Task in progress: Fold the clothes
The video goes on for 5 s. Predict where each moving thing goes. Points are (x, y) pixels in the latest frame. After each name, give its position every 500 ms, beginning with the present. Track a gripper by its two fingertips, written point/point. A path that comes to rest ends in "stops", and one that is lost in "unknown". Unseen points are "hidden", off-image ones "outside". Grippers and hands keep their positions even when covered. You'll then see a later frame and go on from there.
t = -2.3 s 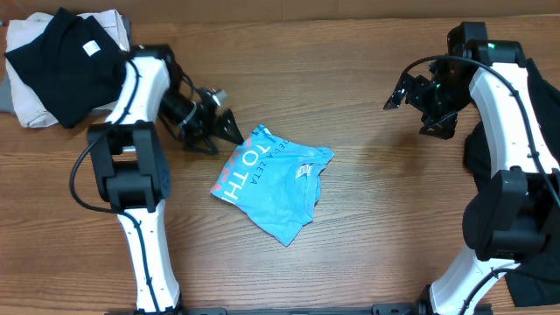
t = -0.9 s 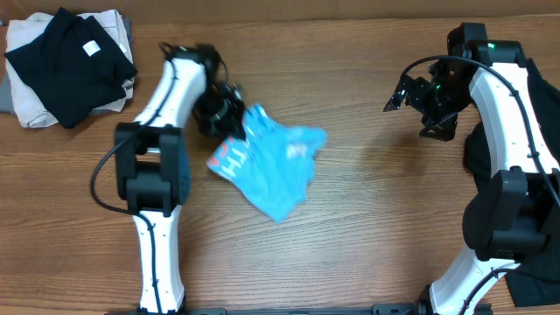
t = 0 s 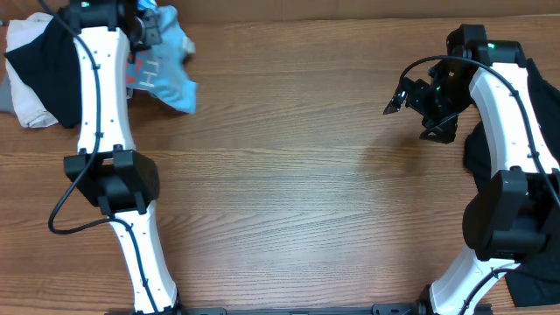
light blue printed T-shirt: (160, 60) (119, 55) (87, 54) (84, 60) (85, 64) (84, 64) (79, 67) (73, 71) (73, 72) stops
robot's left gripper: (138, 41)/(139, 41) (83, 40)/(84, 40) (32, 49)/(34, 48) (31, 53)/(34, 51) outside/(30, 56) (51, 64)/(51, 64) (39, 96)/(39, 96) (39, 55)/(39, 55) (86, 30)/(86, 30) (93, 44)/(94, 43) outside
robot's right gripper: (385, 114)/(420, 136) (385, 117)/(421, 139) (385, 120)/(421, 142) (385, 127)/(422, 149) stops

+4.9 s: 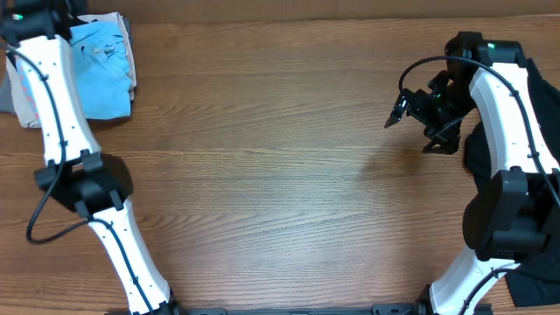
robot's left gripper: outside (36, 8)/(36, 8) (26, 77)/(27, 76) outside outside (6, 78)/(35, 33) stops
robot's right gripper: (387, 128)/(423, 150) (387, 129)/(423, 151) (387, 128)/(424, 150) (387, 121)/(423, 143) (409, 119)/(452, 143) (430, 175)/(482, 195) (435, 186)/(489, 206) (432, 189)/(486, 207) (454, 221)/(512, 238) (464, 181)/(520, 191) (406, 169)/(458, 160)

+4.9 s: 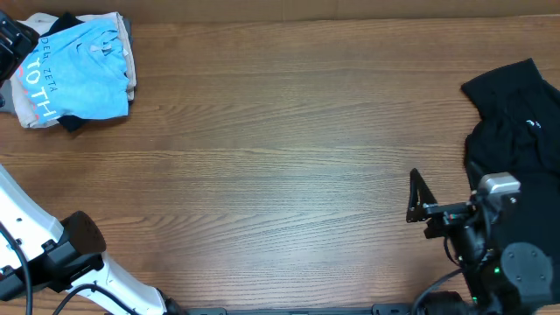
robot's left gripper: (3, 80)/(34, 35) (3, 80)/(34, 35) (3, 80)/(34, 35) (3, 80)/(34, 35) (3, 80)/(34, 35) (3, 80)/(34, 35) (66, 99)/(100, 60) (175, 204)/(220, 185) (175, 166)/(218, 167) (154, 174)/(199, 178) (139, 182)/(184, 178)
robot's right gripper: (410, 169)/(463, 161) (394, 178)/(443, 166) (391, 179)/(438, 167) (388, 183)/(433, 174) stops

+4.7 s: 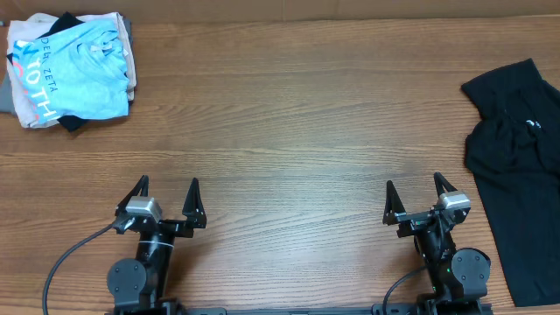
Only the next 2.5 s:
robot's left gripper: (148, 177)/(194, 178) (136, 190)/(180, 182) stops

